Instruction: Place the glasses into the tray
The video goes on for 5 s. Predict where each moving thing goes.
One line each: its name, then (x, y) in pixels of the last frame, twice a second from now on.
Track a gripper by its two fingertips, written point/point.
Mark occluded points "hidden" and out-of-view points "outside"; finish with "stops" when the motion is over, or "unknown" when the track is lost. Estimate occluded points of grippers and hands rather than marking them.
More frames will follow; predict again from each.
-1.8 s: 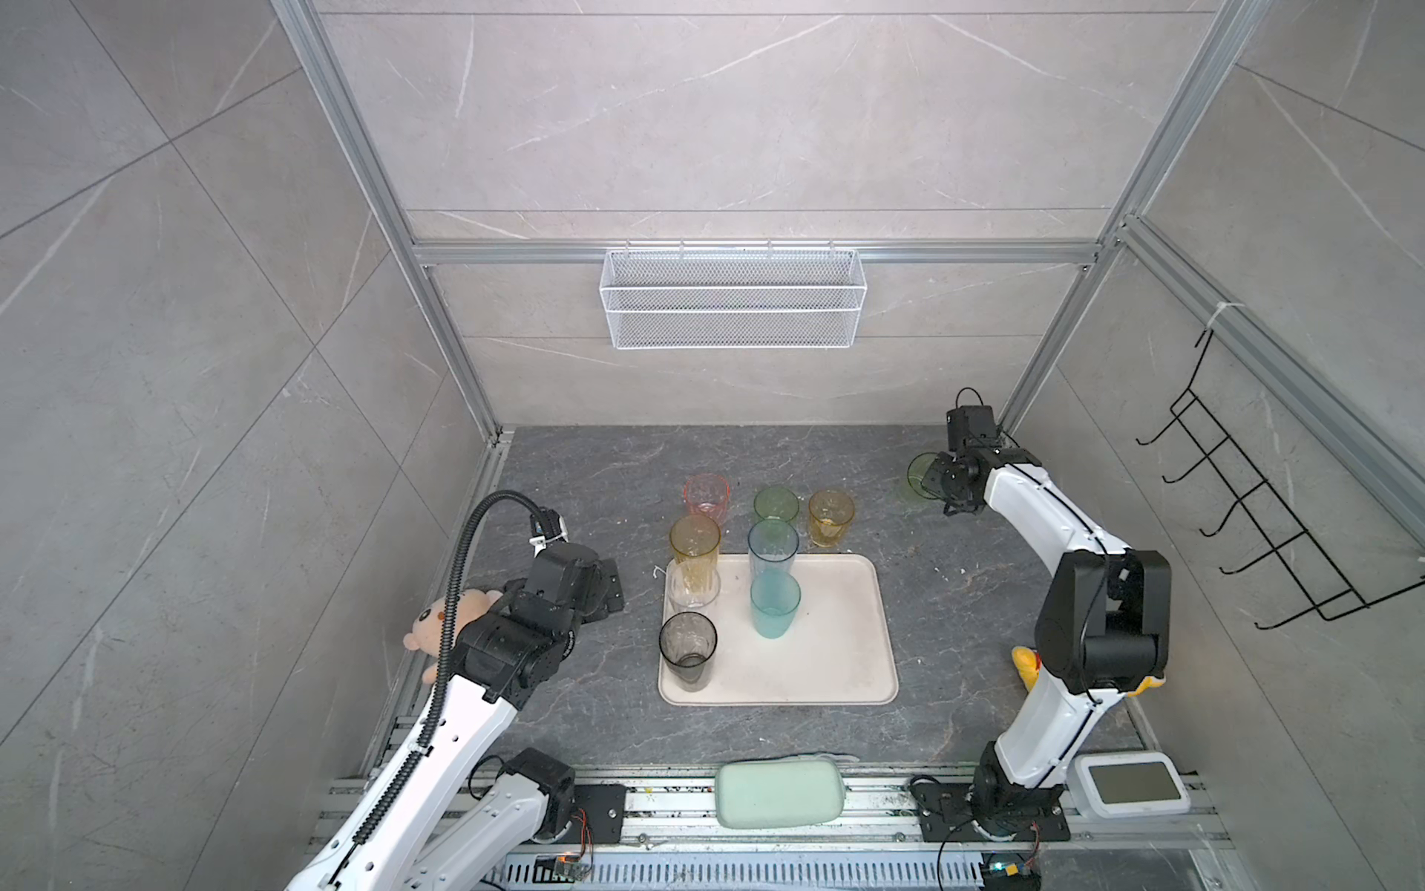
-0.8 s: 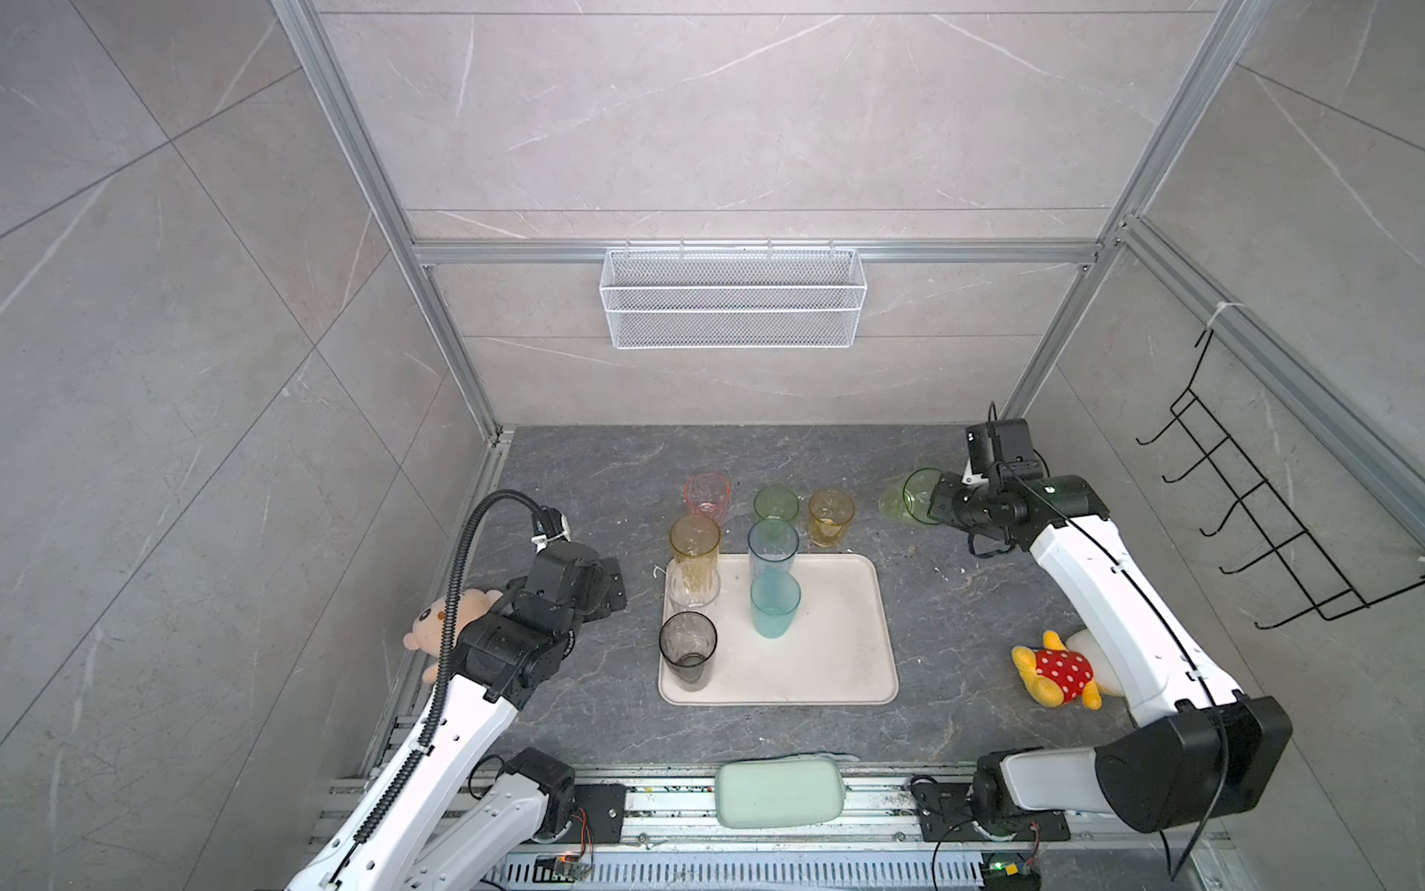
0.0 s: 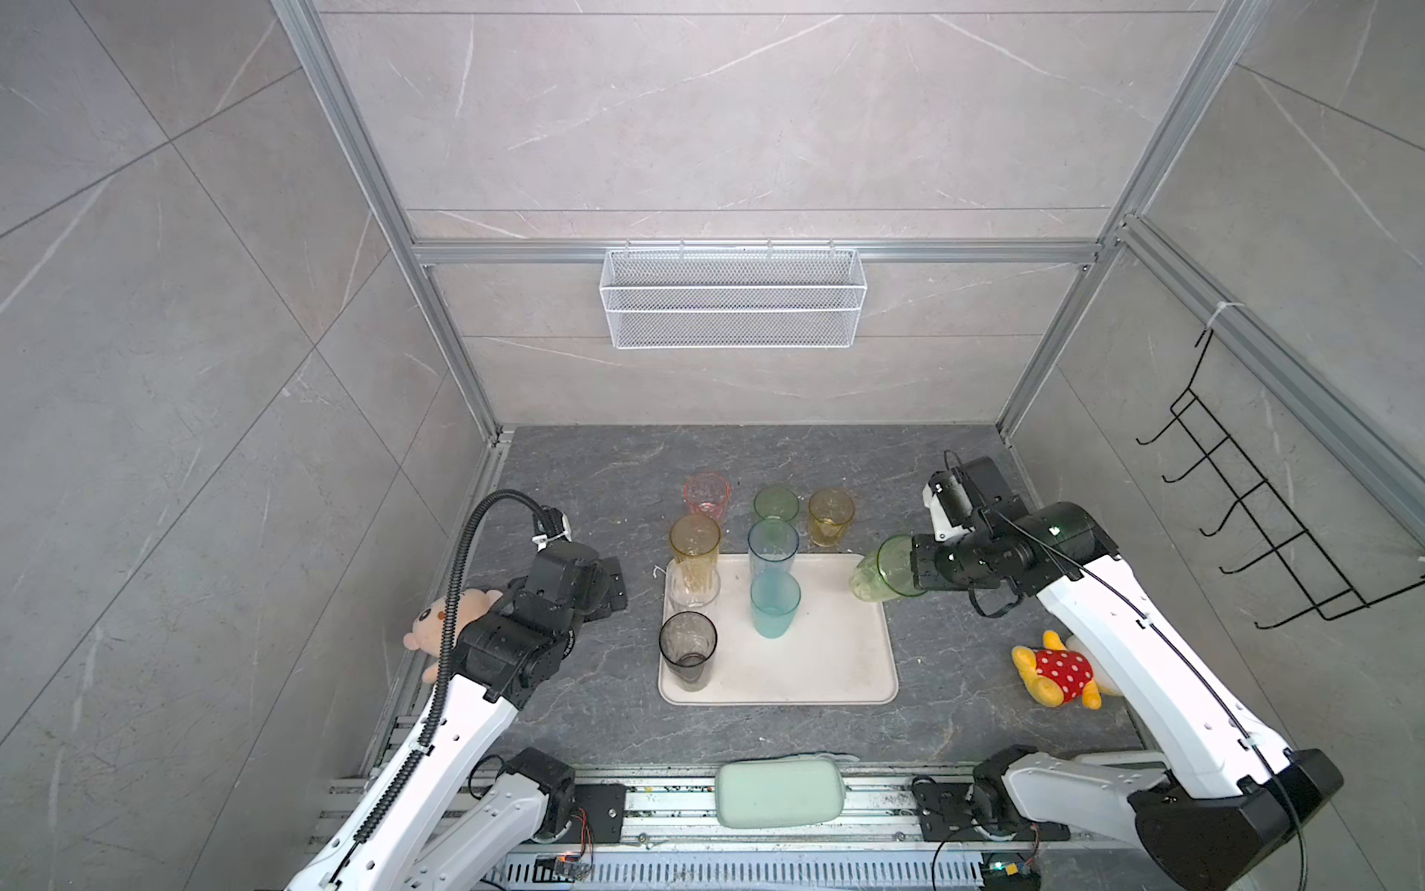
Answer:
tall green glass: (888, 570) (862, 617) (830, 648) (808, 662) (793, 657) (785, 652) stops
robot's right gripper: (920, 569)/(924, 569) (892, 609)/(895, 609) (852, 638)/(856, 636) (831, 649)/(835, 648) (814, 648)/(818, 646) (805, 642)/(809, 641) (802, 641)/(805, 640) (801, 642)/(808, 640) (794, 645)/(814, 638) (793, 619)/(819, 609) (786, 537)/(816, 525)

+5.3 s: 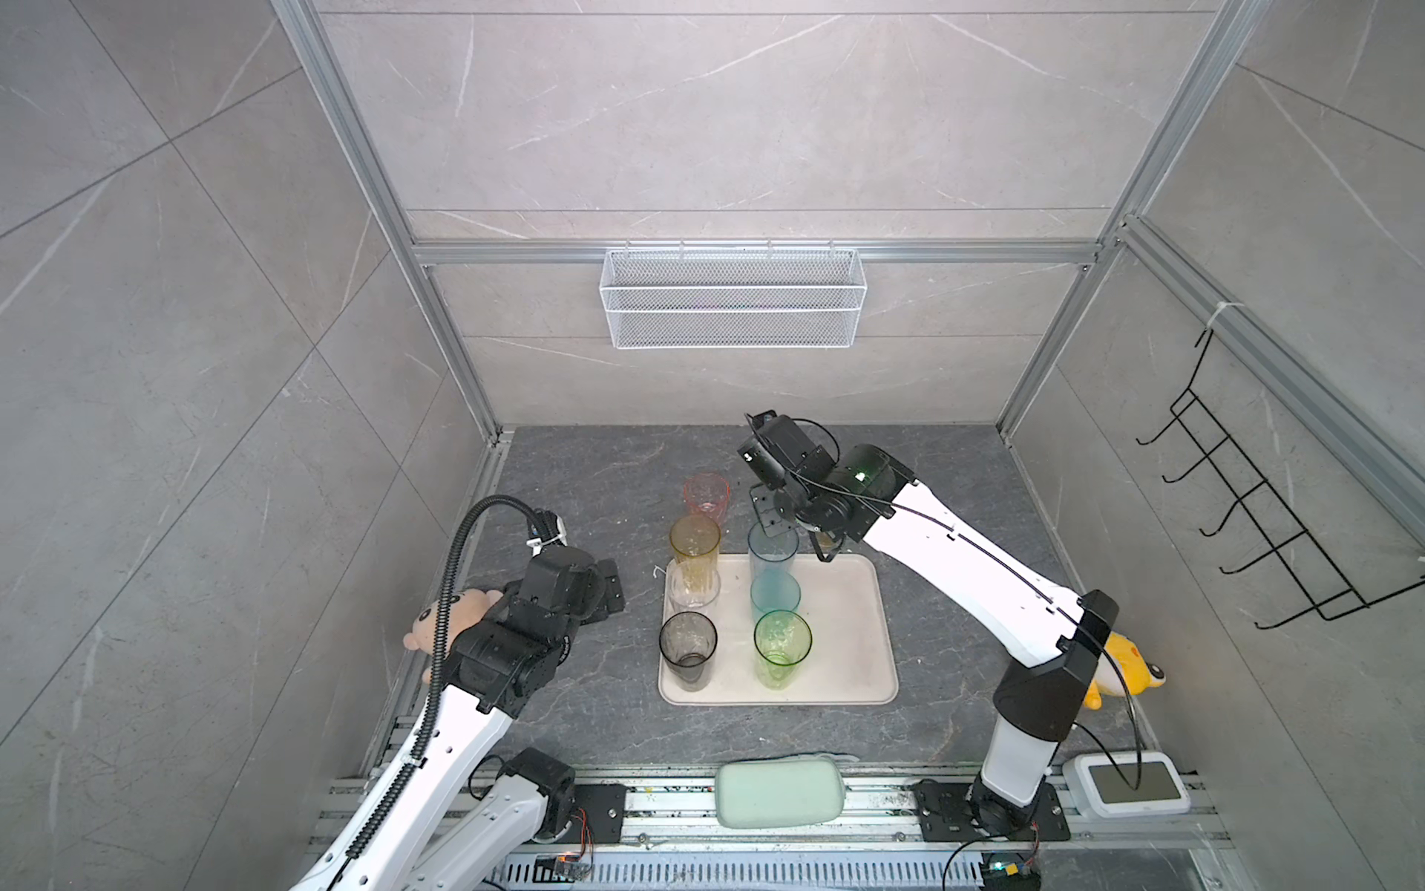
pink glass: (708, 499) (708, 499) (708, 499) (708, 499) (708, 499) (708, 499) (708, 499) (708, 499) (707, 499) (706, 495) (714, 468)
robot's right gripper: (766, 501)/(795, 490) (760, 478)/(788, 469) (731, 468)/(758, 460) (718, 499)/(745, 491) (718, 486)/(744, 480) (714, 487)/(739, 482) (712, 484)/(735, 480) (713, 480)/(730, 476) (717, 486)/(726, 484) (721, 486)/(723, 485) (732, 458)/(735, 457)

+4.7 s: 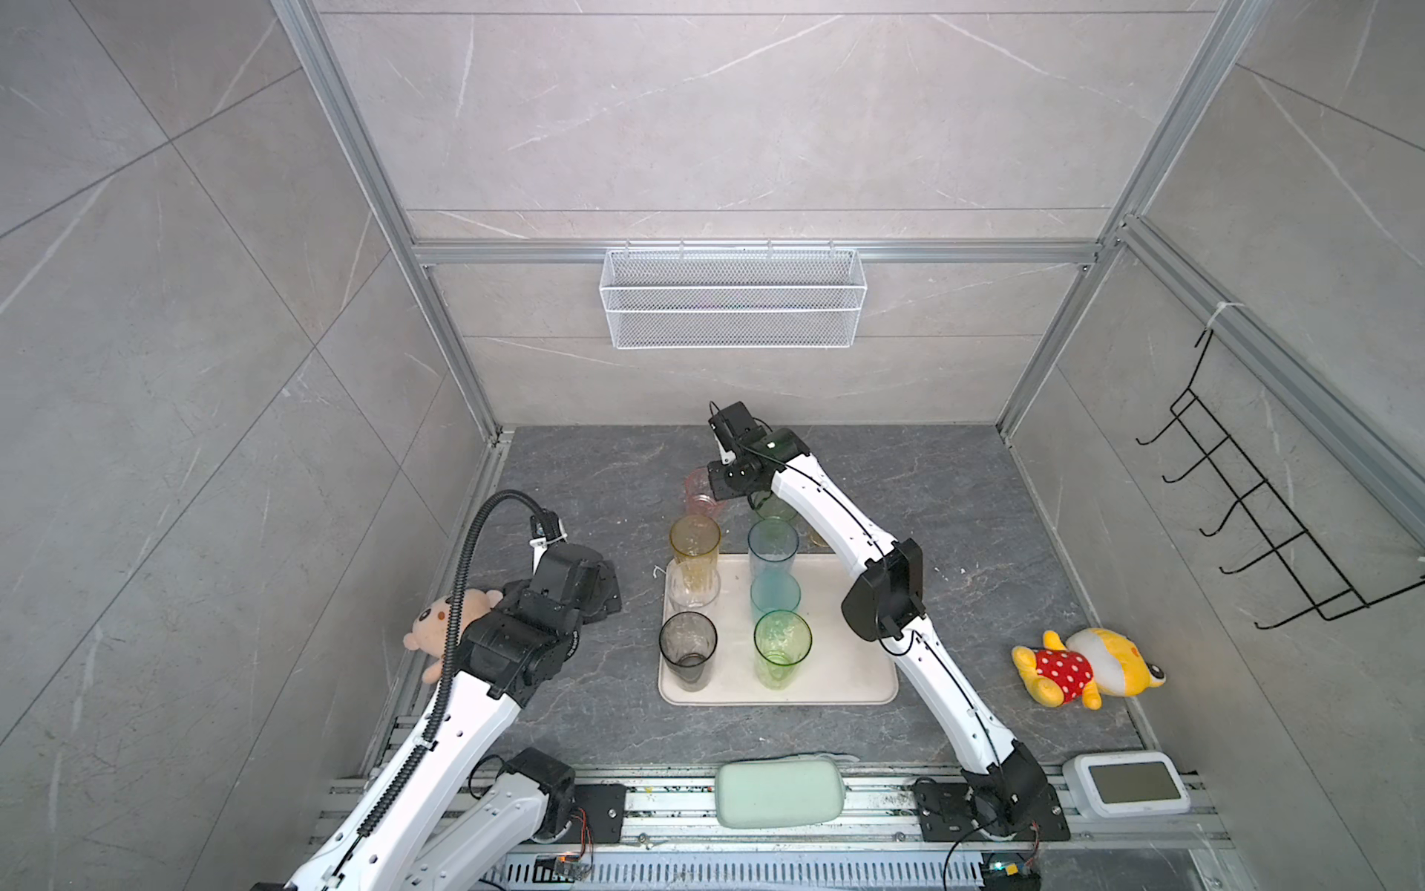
pink glass: (706, 492) (725, 451) (772, 449) (811, 487) (833, 523) (852, 555) (848, 561) stops
robot's right gripper: (724, 484)/(726, 483) (747, 437)/(749, 436) (799, 437)/(802, 436) (867, 474)/(870, 474) (889, 517)/(893, 517) (878, 551)/(881, 551) (871, 563)/(874, 563) (866, 563)/(869, 563) (862, 564)/(865, 564) (853, 565)/(870, 565) (851, 537)/(881, 540)

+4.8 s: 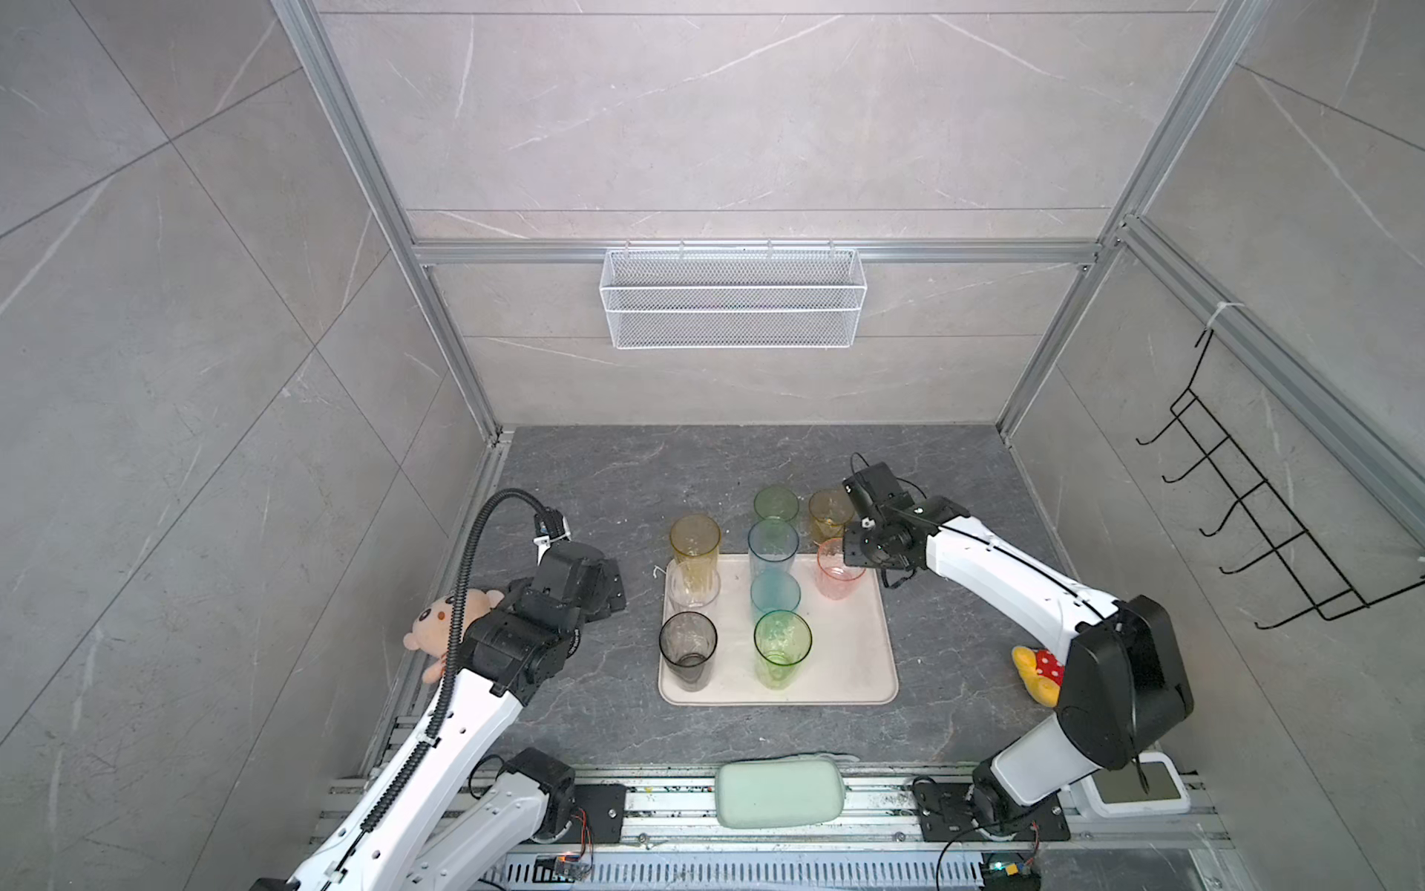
robot's right gripper: (850, 550)/(877, 551) (845, 518)/(888, 521) (810, 481)/(858, 482) (782, 472)/(826, 470) (770, 473)/(807, 469) (763, 488)/(795, 483) (766, 497)/(795, 492) (769, 496)/(794, 491) (773, 495)/(790, 492) stops

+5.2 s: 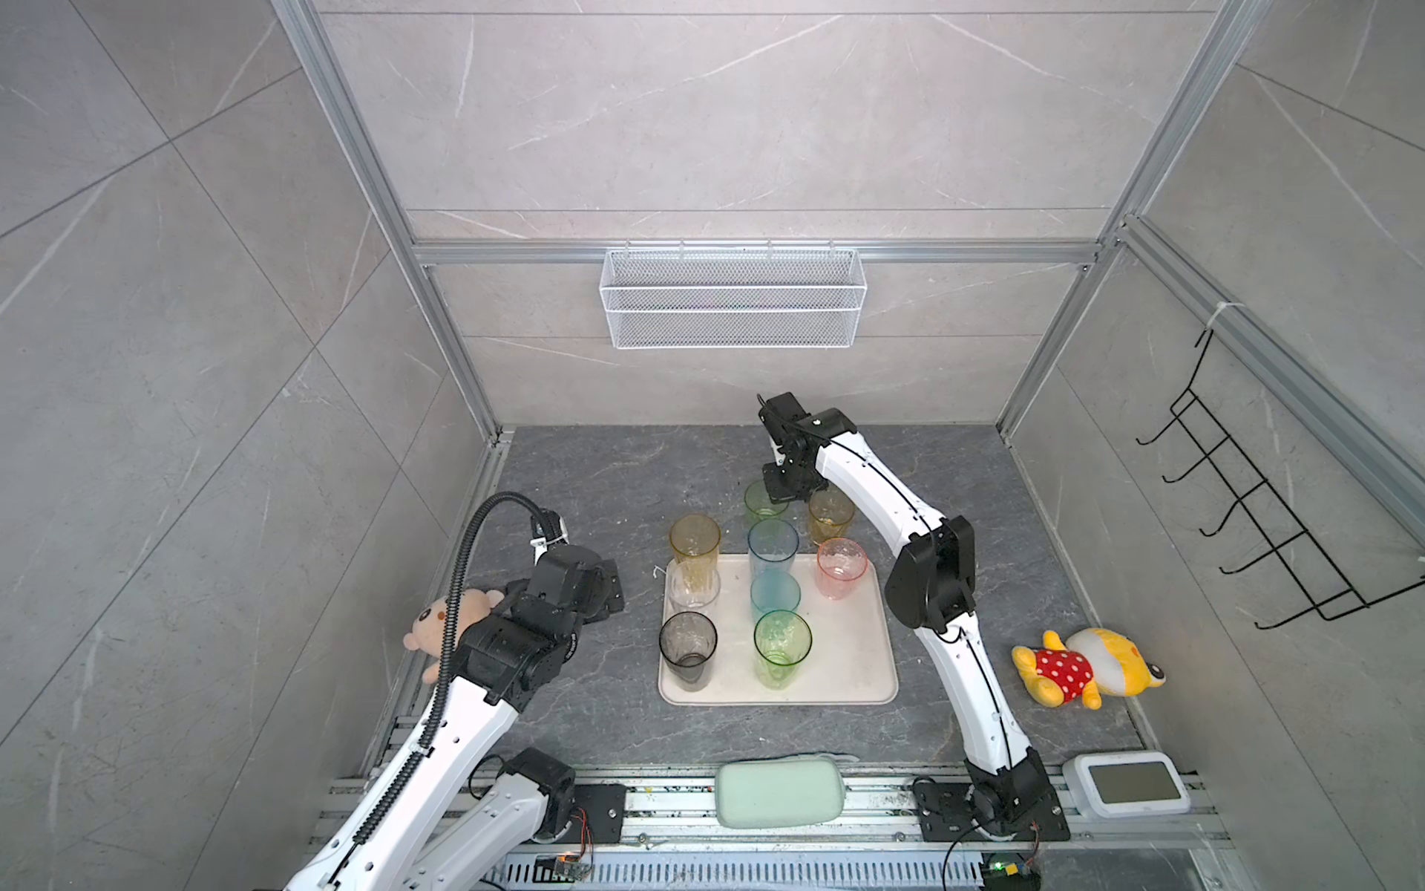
short green glass: (766, 503) (781, 472) (811, 474) (841, 514) (869, 555) (863, 580) (854, 602) (847, 618) stops
robot's right gripper: (786, 495)/(788, 495) (803, 463)/(805, 463) (840, 459)/(842, 459) (881, 495)/(884, 494) (897, 545)/(900, 545) (896, 594)/(899, 593) (880, 612)/(882, 611) stops

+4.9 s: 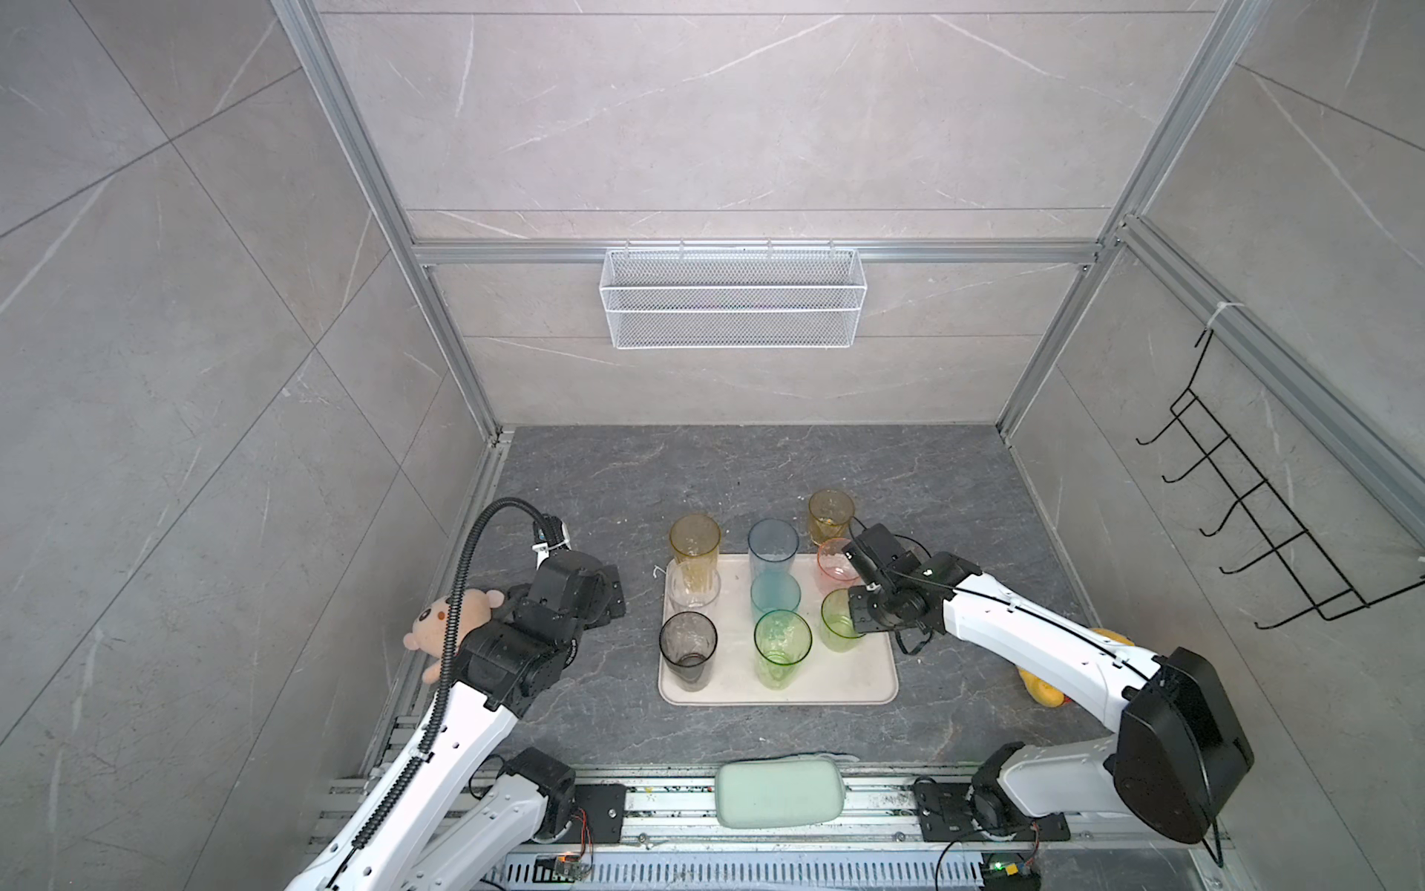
robot's right gripper: (869, 612)/(871, 612) (868, 607)/(870, 607) (867, 603)/(869, 603) (863, 604)/(877, 603) (857, 564)/(879, 563) (854, 518)/(886, 519) (853, 499)/(884, 502) (846, 500)/(874, 504) (839, 502)/(867, 507) (838, 507)/(864, 512) (836, 513)/(859, 517)

